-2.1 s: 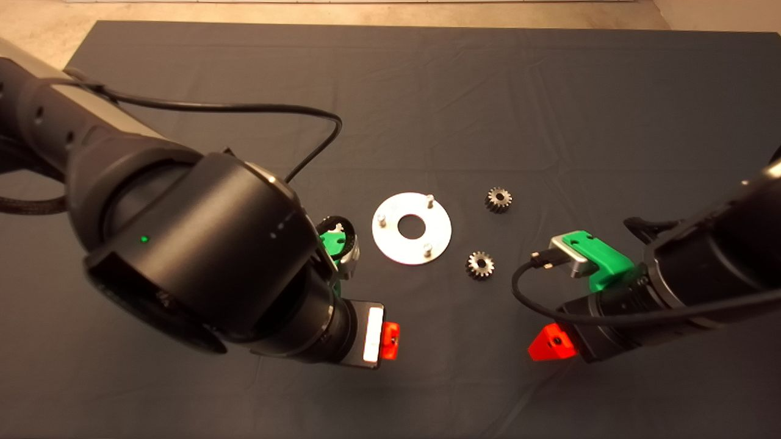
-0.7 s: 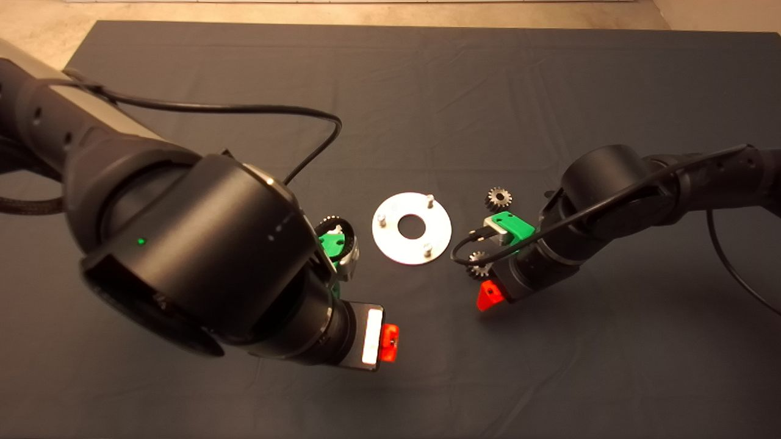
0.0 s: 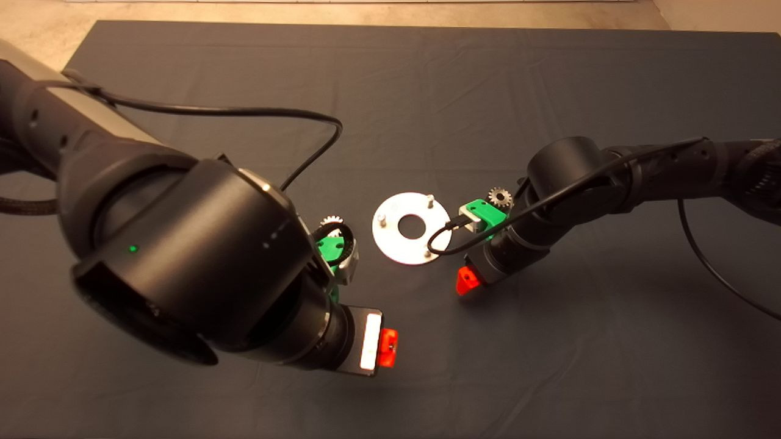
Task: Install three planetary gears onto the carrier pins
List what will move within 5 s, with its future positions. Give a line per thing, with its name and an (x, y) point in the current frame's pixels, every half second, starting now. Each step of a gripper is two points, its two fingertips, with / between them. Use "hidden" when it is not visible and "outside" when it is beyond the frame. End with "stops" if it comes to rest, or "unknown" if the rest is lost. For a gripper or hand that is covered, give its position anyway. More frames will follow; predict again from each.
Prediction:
small metal gear: hidden (481, 265) (481, 265) (481, 265) (481, 265) (481, 265) (481, 265) (481, 265) (481, 265) (470, 260) (457, 255)
robot's right gripper: (464, 290)/(508, 267) (455, 277)/(499, 254) (453, 276)/(497, 254) (454, 274)/(496, 254) (458, 272)/(494, 255) (460, 271)/(492, 256) (463, 269)/(489, 257) (466, 268)/(487, 258) (467, 268)/(486, 260) (468, 269)/(485, 260) (460, 267)/(478, 258)

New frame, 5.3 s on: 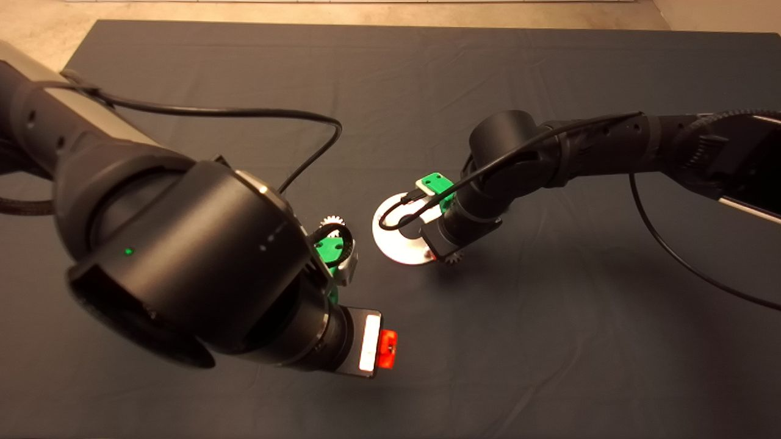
small metal gear: (449, 251) (438, 249) (431, 238) (430, 239) (430, 239) (430, 240) (428, 243) (424, 248) stops
robot's right gripper: (438, 256)/(456, 247) (426, 252)/(444, 243) (419, 236)/(437, 226) (417, 238)/(435, 228) (417, 238)/(435, 228) (416, 239)/(434, 229) (416, 240)/(434, 230) (411, 248)/(429, 237) (409, 248)/(427, 238) stops

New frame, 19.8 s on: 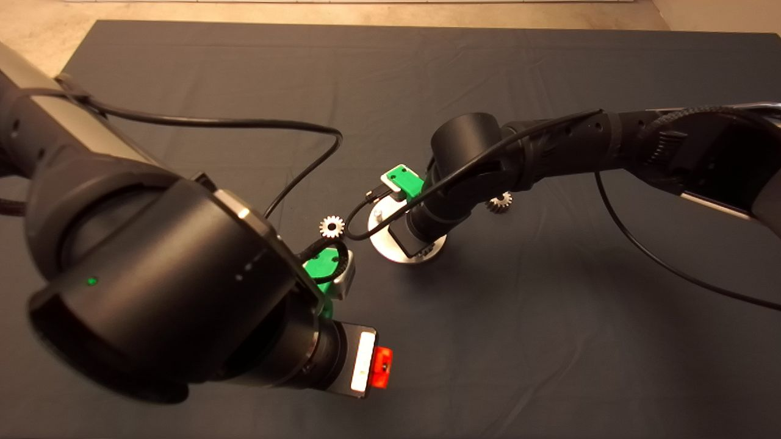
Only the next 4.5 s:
robot's left gripper: (293, 364)/(377, 375) (293, 364)/(377, 375) (293, 364)/(377, 375) (293, 364)/(377, 375) (293, 364)/(377, 375) (290, 369)/(375, 382) (288, 374)/(373, 390) stops
robot's right gripper: (407, 247)/(424, 235) (405, 253)/(426, 239) (402, 257)/(425, 241) (402, 246)/(431, 226) (433, 213)/(466, 194) (505, 194)/(541, 182) (515, 202)/(550, 191) (492, 203)/(526, 191) (481, 206)/(515, 194) (485, 201)/(518, 191)

